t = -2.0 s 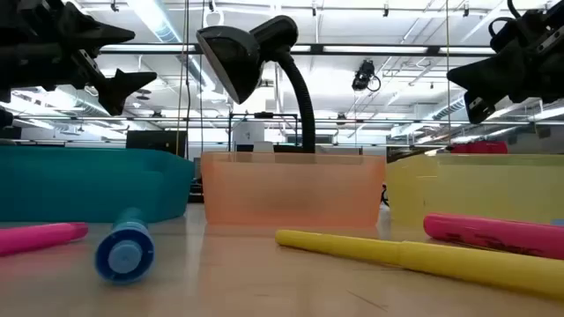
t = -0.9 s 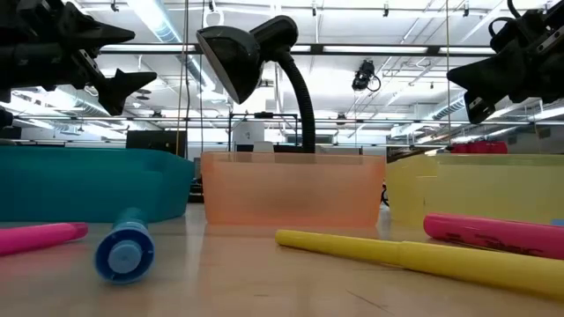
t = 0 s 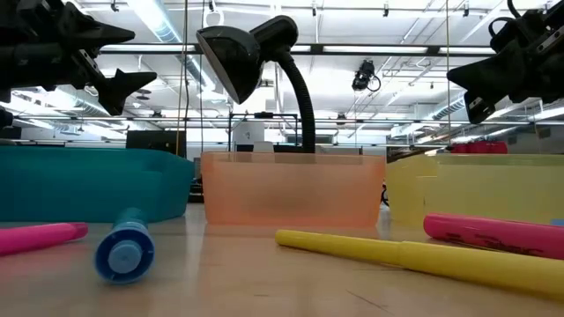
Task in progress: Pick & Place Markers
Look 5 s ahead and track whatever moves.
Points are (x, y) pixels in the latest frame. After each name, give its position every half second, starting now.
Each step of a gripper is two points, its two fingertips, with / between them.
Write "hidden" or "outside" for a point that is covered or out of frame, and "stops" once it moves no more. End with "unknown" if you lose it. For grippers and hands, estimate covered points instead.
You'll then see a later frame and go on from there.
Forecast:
robot's right gripper: (449, 74)/(448, 75) (449, 74)/(448, 75) (449, 74)/(448, 75) (449, 74)/(448, 75) (449, 74)/(448, 75) (449, 58)/(448, 59) (449, 56)/(449, 57) (454, 10)/(448, 19) outside outside/(465, 11) outside/(486, 1)

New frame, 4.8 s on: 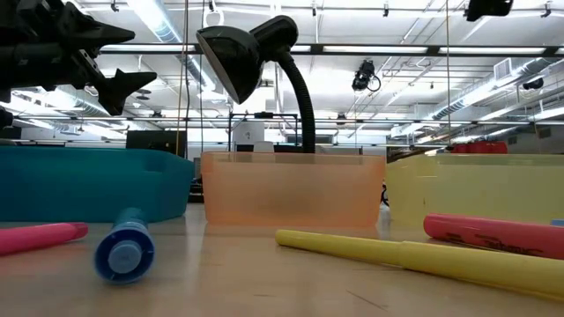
robot's right gripper: (475, 7)/(474, 19) outside outside outside outside outside outside outside outside outside/(538, 9) (535, 30)/(542, 49)

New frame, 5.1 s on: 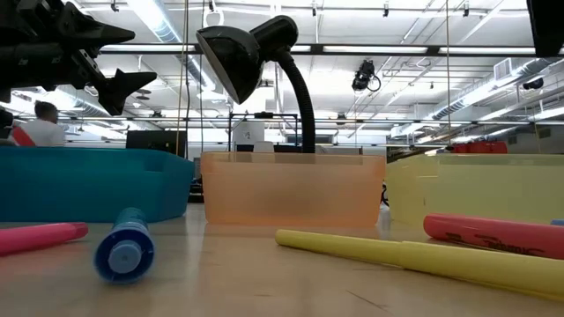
light blue marker: (560, 224) (560, 224) (560, 224) (560, 224) (560, 224) (561, 224) hidden hidden hidden hidden (545, 105)
robot's right gripper: (538, 43)/(544, 58) outside outside outside outside outside outside outside outside outside (547, 113)/(529, 118)

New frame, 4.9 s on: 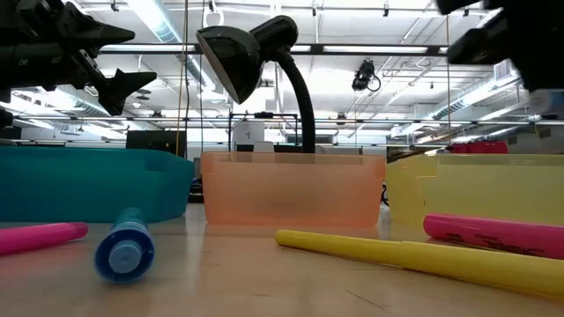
light blue marker: (552, 102) (518, 118) (484, 133) (449, 149) hidden hidden hidden hidden hidden hidden hidden
robot's right gripper: outside/(555, 114) (462, 124)/(453, 127) (417, 137)/(412, 138) (415, 152)/(411, 152) (424, 172)/(419, 172) (429, 191)/(424, 191) (434, 195)/(428, 195) (437, 196)/(426, 194) (435, 190)/(424, 189) (435, 155)/(431, 160) (462, 122)/(477, 132)

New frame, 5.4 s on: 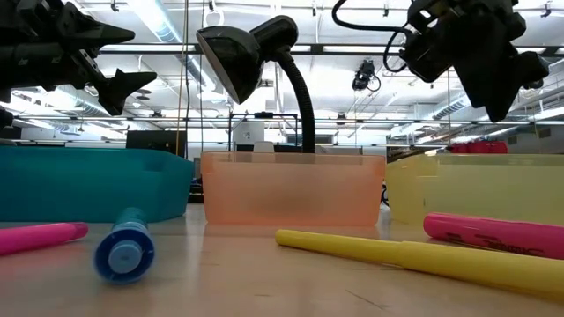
robot's right gripper: (476, 106)/(495, 118) (474, 93)/(494, 102) (480, 66)/(505, 72) (454, 42)/(489, 53) (451, 49)/(487, 58) (451, 129)/(489, 134) (453, 184)/(492, 187) (460, 223)/(498, 223) (456, 238)/(495, 239) (455, 241)/(493, 241) (469, 241)/(480, 241)

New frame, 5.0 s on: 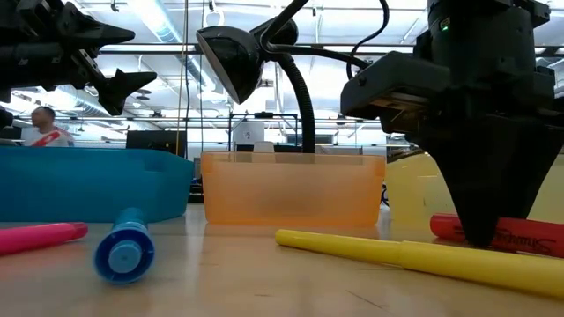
pink Sharpie marker: (507, 235) (503, 228) (493, 210) (499, 153) (513, 123) (517, 108) (495, 101) (475, 116) hidden hidden hidden
robot's right gripper: (469, 241)/(480, 241) (467, 241)/(480, 242) (459, 213)/(468, 213) (479, 160)/(477, 164) (518, 123)/(508, 128) (525, 123)/(512, 127) (481, 101)/(472, 104) (451, 110)/(445, 112) (457, 156)/(451, 157) (453, 187)/(448, 187) (457, 192)/(449, 191)

